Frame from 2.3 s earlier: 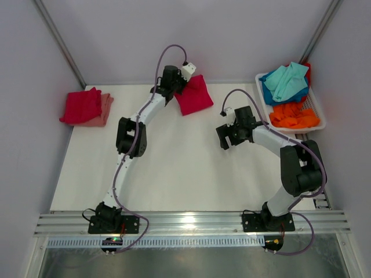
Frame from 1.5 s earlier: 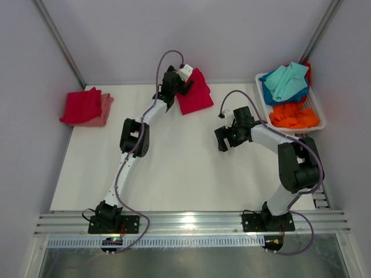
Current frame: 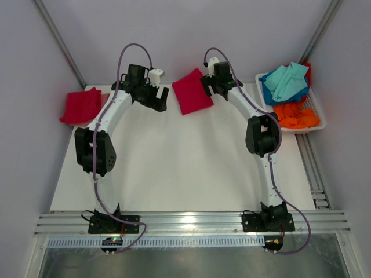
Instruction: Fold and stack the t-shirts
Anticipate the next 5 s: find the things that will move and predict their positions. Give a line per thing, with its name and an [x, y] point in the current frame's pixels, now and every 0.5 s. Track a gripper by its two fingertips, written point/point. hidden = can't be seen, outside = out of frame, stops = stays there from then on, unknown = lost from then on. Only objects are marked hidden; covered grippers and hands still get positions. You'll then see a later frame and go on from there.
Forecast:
robot's left gripper: [151, 102]/[166, 109] [154, 105]/[169, 111] [157, 111]/[171, 116] [160, 118]/[173, 122] [162, 119]/[175, 123] [164, 119]/[175, 123] [164, 119]/[176, 123] [165, 117]/[177, 120] [170, 119]/[182, 118] [170, 110]/[182, 110] [166, 116]/[178, 117]
robot's right gripper: [208, 91]/[224, 82] [204, 90]/[219, 81] [194, 98]/[207, 89] [196, 97]/[210, 88] [198, 104]/[211, 93] [200, 109]/[212, 98] [199, 107]/[211, 96] [198, 91]/[212, 82] [208, 92]/[223, 87] [206, 91]/[221, 88] [199, 89]/[214, 88]

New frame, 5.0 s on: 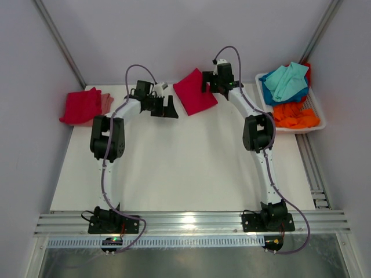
folded crimson t-shirt: [195, 93] [194, 93] [193, 94] [192, 97] [193, 101] [194, 105] [200, 116] [204, 124] [209, 131] stops
robot's left gripper: [166, 116]/[178, 117] [165, 115]/[177, 117] [165, 118]/[177, 119] [164, 118]/[176, 119] [162, 119]/[175, 121] [162, 121]/[174, 123] [161, 119]/[173, 121] [162, 117]/[174, 119] [162, 116]/[174, 118] [163, 116]/[174, 118] [173, 118]/[182, 115]
robot's right gripper: [201, 89]/[216, 88] [192, 94]/[205, 94] [191, 99]/[203, 100] [190, 101]/[202, 103] [192, 114]/[205, 115] [194, 118]/[207, 119] [199, 130]/[213, 130] [202, 141]/[217, 140] [208, 150]/[224, 146] [213, 128]/[230, 120] [223, 135]/[240, 128]

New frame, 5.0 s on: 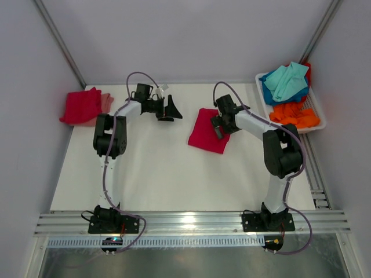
folded crimson t-shirt: [210, 131] [212, 130] [214, 128] [215, 127] [217, 127] [217, 127] [217, 127] [217, 127] [217, 127] [217, 128] [188, 122]
robot's left gripper: [174, 120]/[182, 117] [175, 121]/[182, 119] [178, 121]/[185, 117] [200, 126]/[209, 124] [201, 127]/[212, 128] [189, 125]/[202, 129] [191, 124]/[204, 127] [201, 124]/[213, 128] [206, 127]/[215, 130] [209, 131]/[209, 131] [184, 126]/[185, 126]
robot's right gripper: [223, 136]/[240, 129] [229, 131]/[246, 126] [230, 130]/[247, 125] [230, 130]/[247, 125] [230, 130]/[248, 125] [231, 130]/[248, 125] [231, 130]/[248, 125] [231, 130]/[248, 125] [231, 130]/[248, 125] [231, 130]/[248, 125] [234, 130]/[252, 125]

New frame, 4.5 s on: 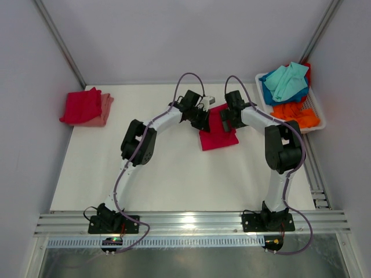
folded crimson t-shirt: [217, 128] [186, 122] [160, 120] [137, 119] [123, 115] [109, 109] [98, 101] [91, 94] [86, 91] [83, 89] [82, 87]
robot's left gripper: [208, 131]/[208, 131] [176, 123]/[176, 124] [154, 122]/[154, 122] [127, 121]/[127, 121] [115, 114]/[115, 114] [102, 107]/[102, 108] [92, 100]/[92, 100] [82, 91]/[83, 91] [78, 94]/[78, 94] [76, 88]/[77, 88] [76, 87]/[77, 87]

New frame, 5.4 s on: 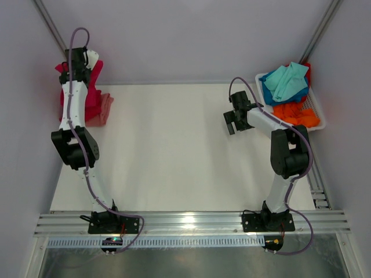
folded crimson t-shirt: [79, 83] [81, 85] [83, 92] [77, 98] [79, 102] stops
robot's left gripper: [73, 82]/[74, 82] [75, 84]/[75, 84] [80, 94]/[80, 94] [70, 98]/[71, 99] [74, 105]/[75, 105] [76, 100]/[77, 100] [69, 98]/[86, 105] [65, 96]/[84, 102] [65, 82]/[84, 88] [86, 86]/[105, 90] [74, 93]/[92, 92]

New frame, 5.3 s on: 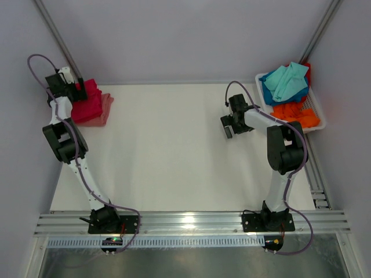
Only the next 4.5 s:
robot's left gripper: [69, 97]/[86, 95] [76, 96]/[93, 95] [91, 92]/[108, 93] [84, 90]/[102, 91] [104, 88]/[118, 90] [118, 96]/[132, 98] [118, 91]/[132, 93] [121, 96]/[136, 97] [113, 95]/[129, 97] [106, 97]/[122, 98]

